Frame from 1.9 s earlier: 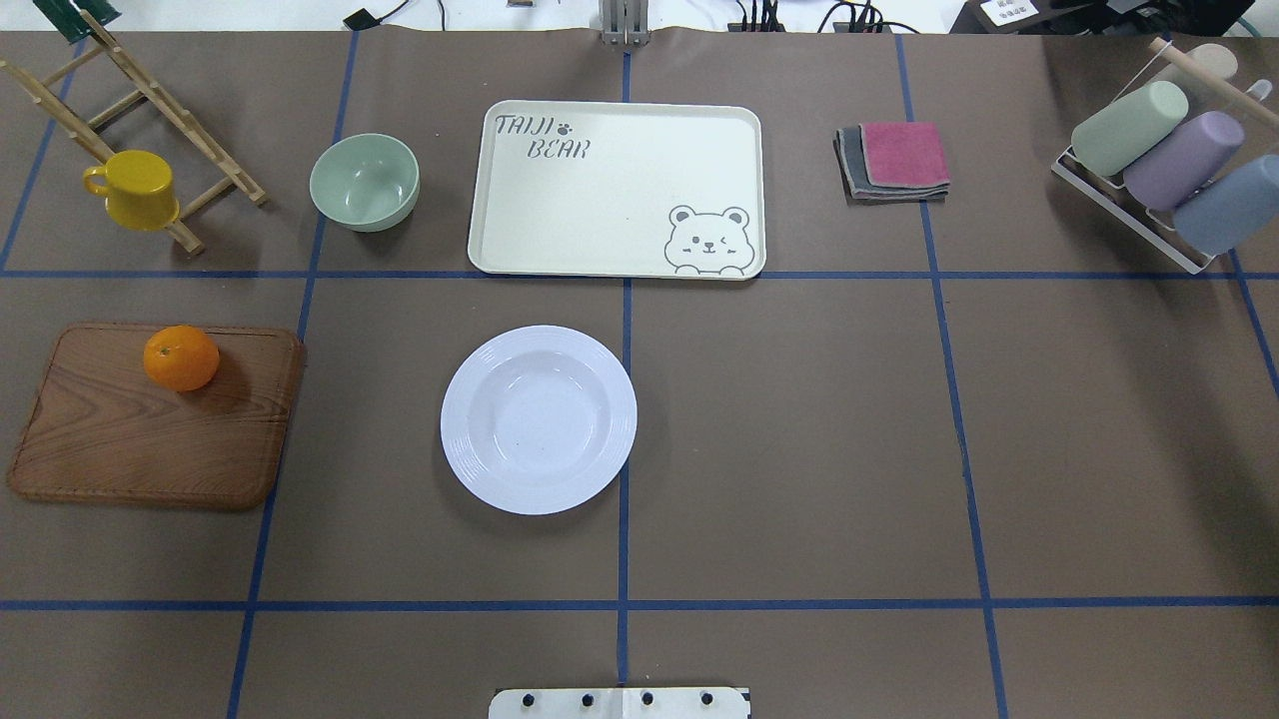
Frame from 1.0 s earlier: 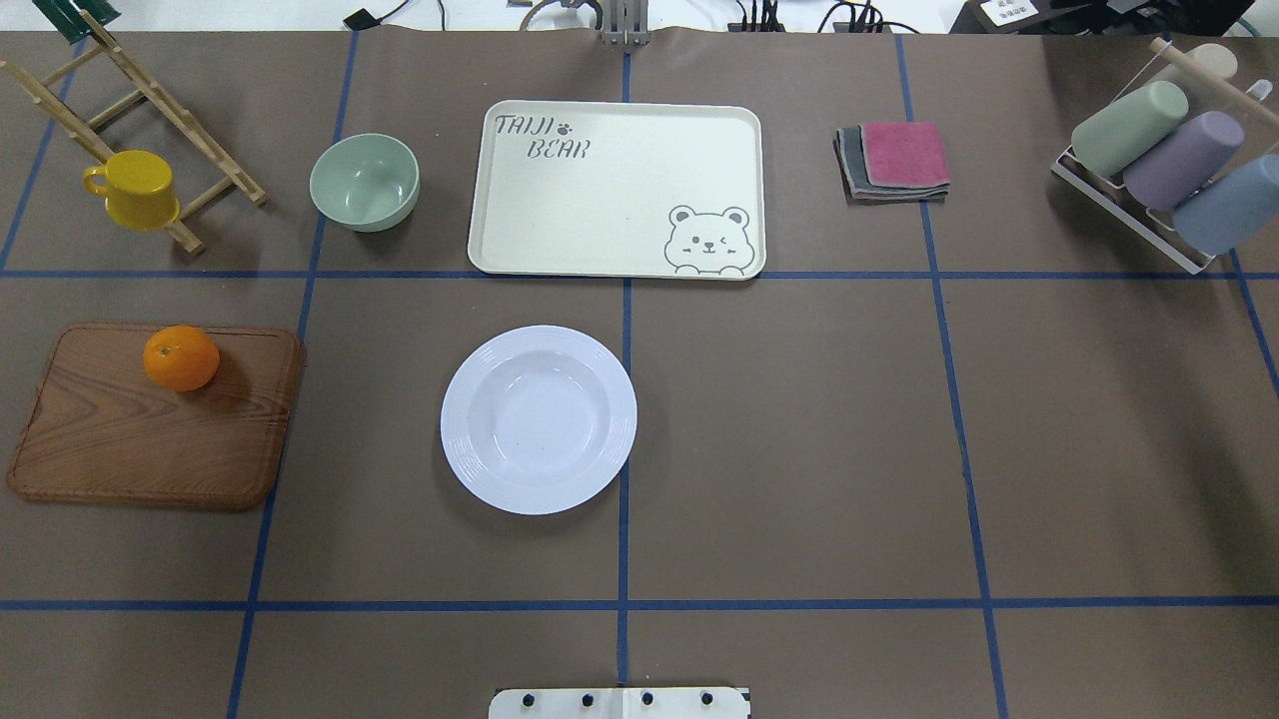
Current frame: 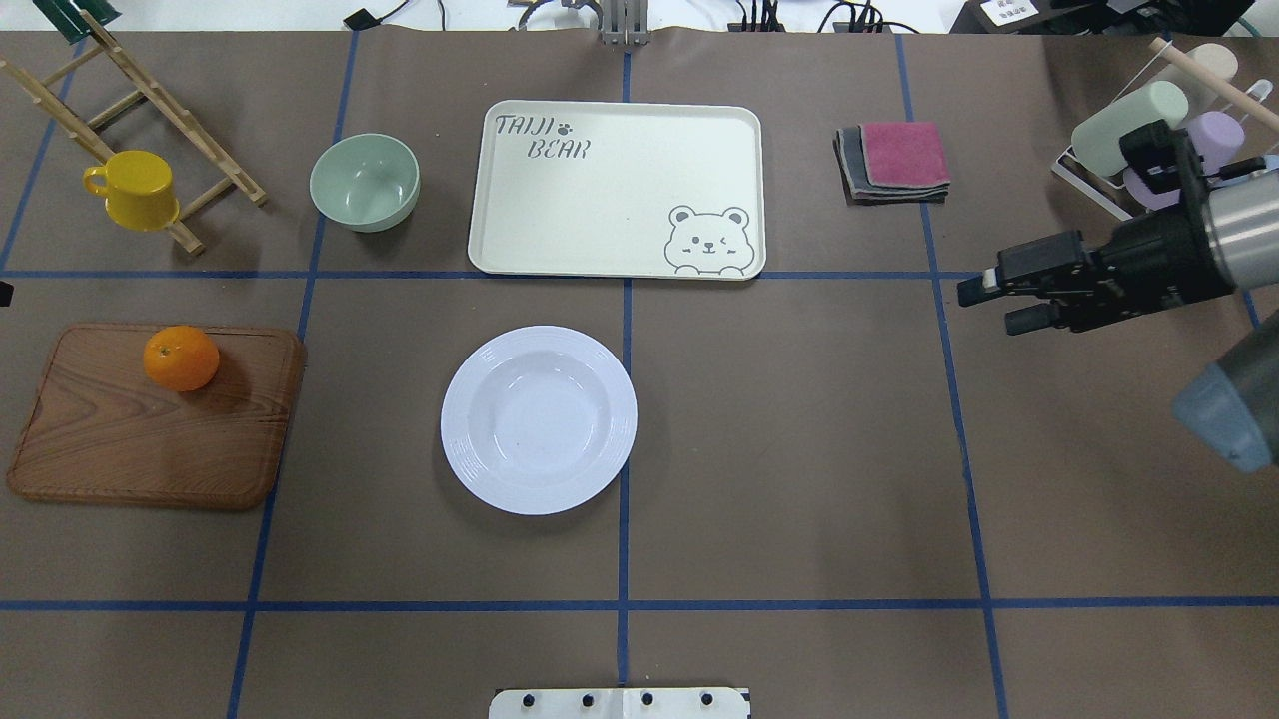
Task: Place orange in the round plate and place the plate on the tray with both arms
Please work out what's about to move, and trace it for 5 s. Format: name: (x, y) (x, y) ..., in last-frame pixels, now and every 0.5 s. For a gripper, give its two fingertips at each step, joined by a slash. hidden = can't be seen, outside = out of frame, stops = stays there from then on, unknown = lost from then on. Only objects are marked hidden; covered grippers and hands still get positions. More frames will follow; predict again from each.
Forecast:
orange: (182, 357) (182, 357) (182, 357) (182, 357) (182, 357) (185, 357) (216, 347) (319, 334) (438, 353) (489, 394) (504, 412)
robot's left gripper: outside/(3, 296) (58, 313)/(139, 310) (105, 325)/(183, 322) (138, 336)/(212, 332) (143, 345)/(216, 341) (146, 355)/(217, 351) (170, 354)/(229, 350) (295, 328)/(353, 313) (418, 355)/(476, 339) (463, 401)/(521, 387) (462, 411)/(534, 396)
robot's right gripper: (953, 299)/(998, 326) (784, 335)/(824, 378) (718, 362)/(758, 404) (708, 369)/(748, 411) (707, 370)/(748, 411) (707, 370)/(748, 411) (699, 362)/(738, 403) (661, 351)/(696, 389) (650, 376)/(687, 408) (633, 407)/(672, 435) (623, 416)/(664, 443)

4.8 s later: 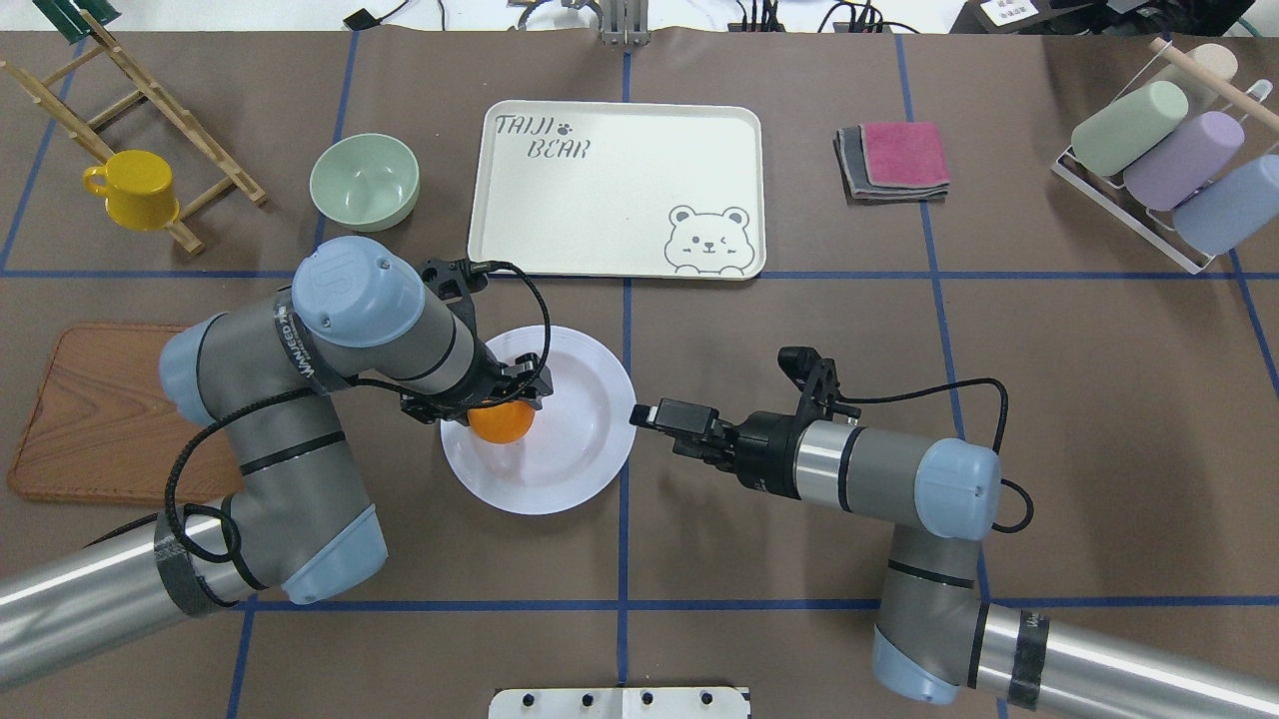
orange: (502, 411) (507, 412) (513, 413) (518, 413) (513, 412) (502, 409) (487, 402) (476, 393) (464, 334) (526, 199) (586, 158)
round white plate: (538, 419) (538, 419) (538, 419) (538, 419) (533, 418) (522, 412) (510, 405) (504, 399) (492, 340) (547, 213) (600, 173)
robot's left gripper: (467, 412)/(531, 398) (457, 407)/(530, 392) (407, 387)/(482, 371) (374, 375)/(450, 361) (372, 374)/(448, 361) (367, 368)/(443, 354) (274, 329)/(351, 321) (223, 315)/(300, 310) (211, 306)/(288, 302) (129, 279)/(206, 286) (105, 268)/(181, 279)
robot's right gripper: (630, 414)/(670, 441) (609, 418)/(652, 445) (605, 423)/(649, 449) (587, 420)/(632, 446) (577, 418)/(622, 443) (573, 415)/(597, 430) (574, 399)/(583, 406) (576, 400)/(578, 402) (561, 350)/(563, 352) (622, 225)/(623, 228) (645, 203)/(646, 205)

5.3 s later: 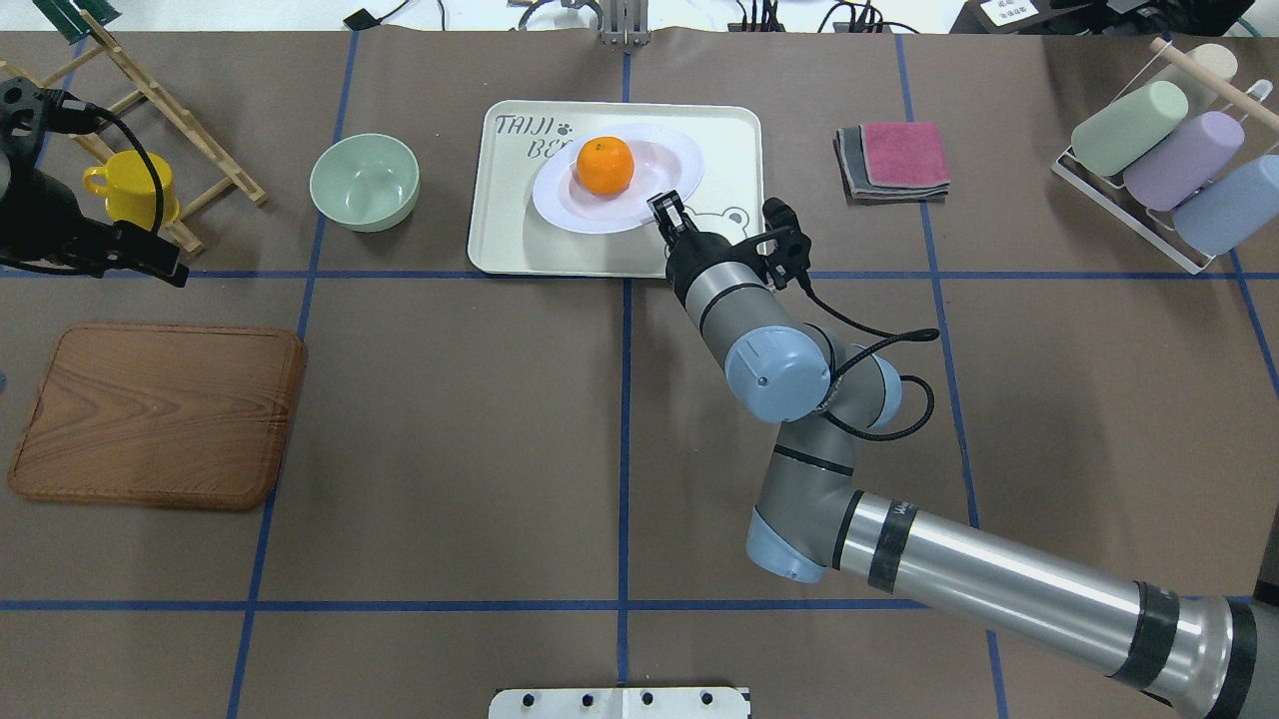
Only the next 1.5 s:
robot's left gripper: (102, 267)/(179, 277) (98, 265)/(175, 275) (11, 243)/(87, 264) outside
robot's right gripper: (655, 202)/(659, 212) (665, 210)/(716, 250) (878, 209)/(949, 217) (1139, 189)/(1214, 176)

